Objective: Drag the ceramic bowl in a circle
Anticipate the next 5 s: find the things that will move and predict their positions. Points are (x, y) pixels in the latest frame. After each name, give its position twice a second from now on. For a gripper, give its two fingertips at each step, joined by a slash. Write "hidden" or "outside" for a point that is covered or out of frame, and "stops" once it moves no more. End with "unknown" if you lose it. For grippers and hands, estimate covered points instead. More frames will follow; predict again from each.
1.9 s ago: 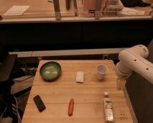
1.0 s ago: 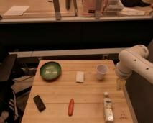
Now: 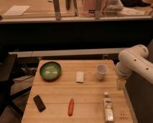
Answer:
robot's right gripper: (118, 89)/(114, 71) (110, 85)/(104, 68) (106, 82)/(99, 66) (100, 80)/(92, 64) (94, 77)/(84, 63) (87, 74)/(77, 61) (83, 73)/(72, 61) (80, 72)/(69, 60) (78, 71)/(66, 61) (76, 71)/(63, 61) (74, 71)/(62, 62)

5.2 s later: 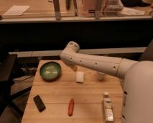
robot's right gripper: (74, 71)/(61, 62) (72, 71)/(60, 63) (70, 72)/(58, 64) (69, 73)/(57, 66) (69, 74)/(57, 67) (69, 75)/(57, 68) (68, 76)/(56, 70) (68, 78)/(55, 72) (67, 78)/(56, 73) (65, 78)/(57, 75) (64, 78)/(59, 77)

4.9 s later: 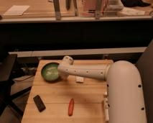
green ceramic bowl: (52, 72) (54, 74) (56, 74) (58, 75) (62, 75) (64, 76) (65, 76) (66, 77) (66, 78) (65, 80) (64, 81)
robot's right gripper: (64, 78)/(58, 76) (63, 78)/(62, 77) (65, 78)/(64, 78) (68, 79)/(67, 78) (71, 79)/(70, 79) (74, 80)/(72, 79) (74, 80)/(73, 80) (75, 81)/(73, 81) (76, 82)/(74, 82) (76, 83)/(75, 82) (75, 84)/(74, 84)

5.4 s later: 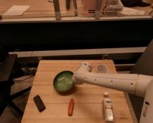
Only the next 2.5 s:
green ceramic bowl: (64, 82) (63, 81) (62, 81) (61, 81) (59, 81) (58, 81)
robot's right gripper: (75, 84)/(73, 83) (74, 83)/(72, 82) (73, 82)/(72, 82) (72, 82)/(71, 82) (71, 82)/(69, 82) (67, 82)/(65, 81)

